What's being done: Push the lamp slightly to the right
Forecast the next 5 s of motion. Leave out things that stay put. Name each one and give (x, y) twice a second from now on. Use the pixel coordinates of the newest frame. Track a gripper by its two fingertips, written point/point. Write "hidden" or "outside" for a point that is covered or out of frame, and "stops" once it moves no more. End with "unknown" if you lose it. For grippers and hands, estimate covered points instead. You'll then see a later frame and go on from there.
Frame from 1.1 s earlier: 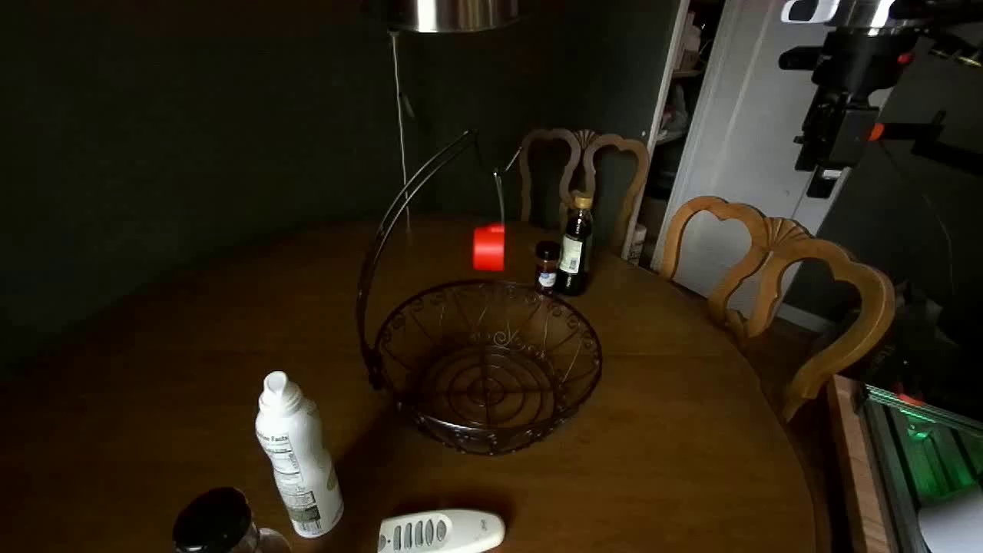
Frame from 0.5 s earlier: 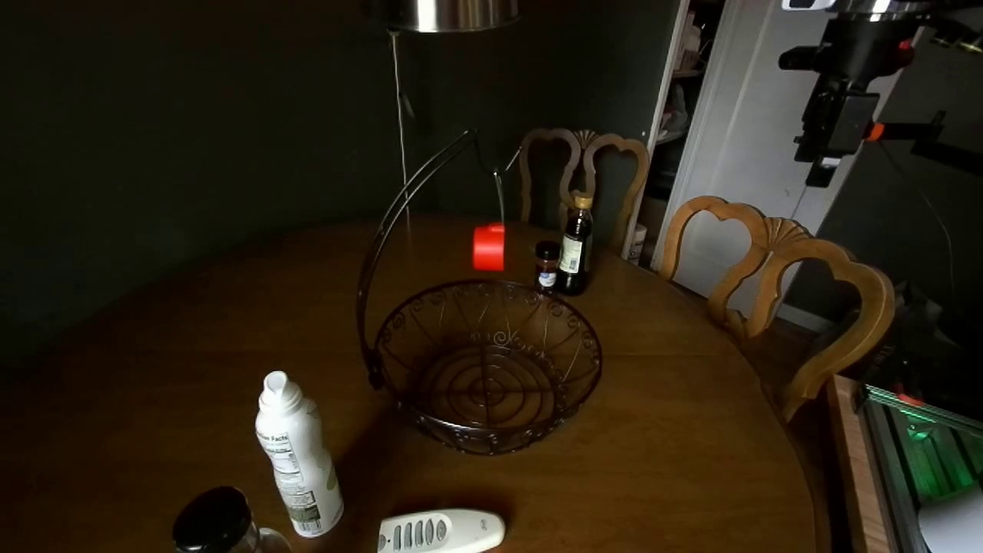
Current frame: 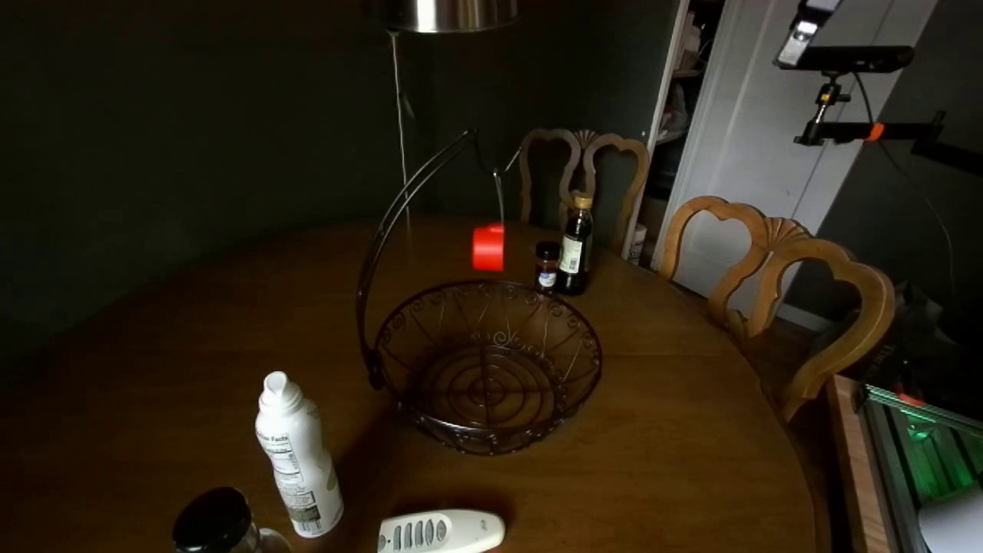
metal lamp with silver shade: (444, 12) (444, 12) (444, 12) (442, 12) (440, 12) (431, 12) (406, 10) (384, 9) (370, 8) stops

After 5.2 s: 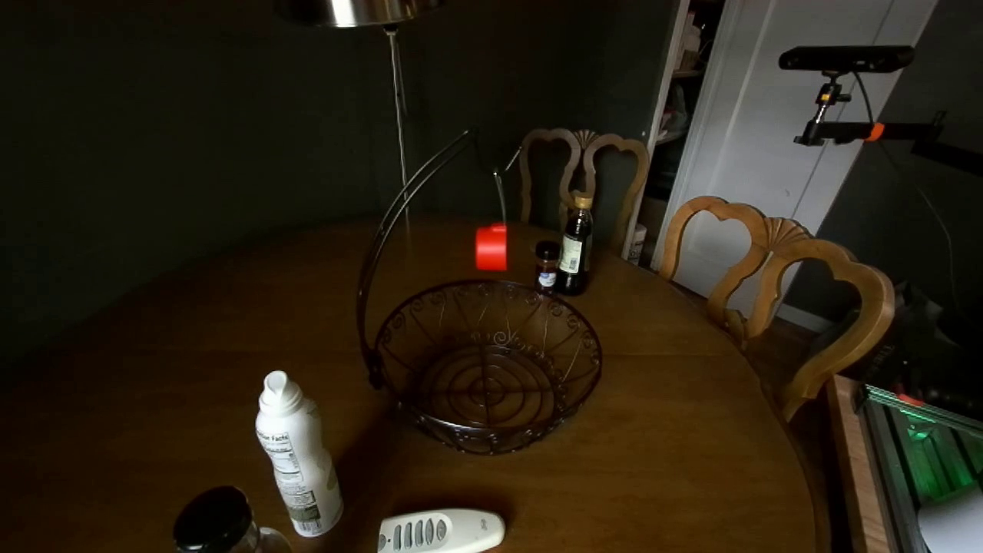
metal lamp with silver shade: (361, 9) (364, 9) (356, 9) (331, 8) (306, 8) (283, 8) (254, 7) (241, 7) stops
black robot gripper: outside outside outside outside (619, 12)/(593, 9) (596, 27)/(571, 23) (556, 48)/(533, 43) (544, 50)/(521, 47) outside outside (630, 100)/(627, 91)

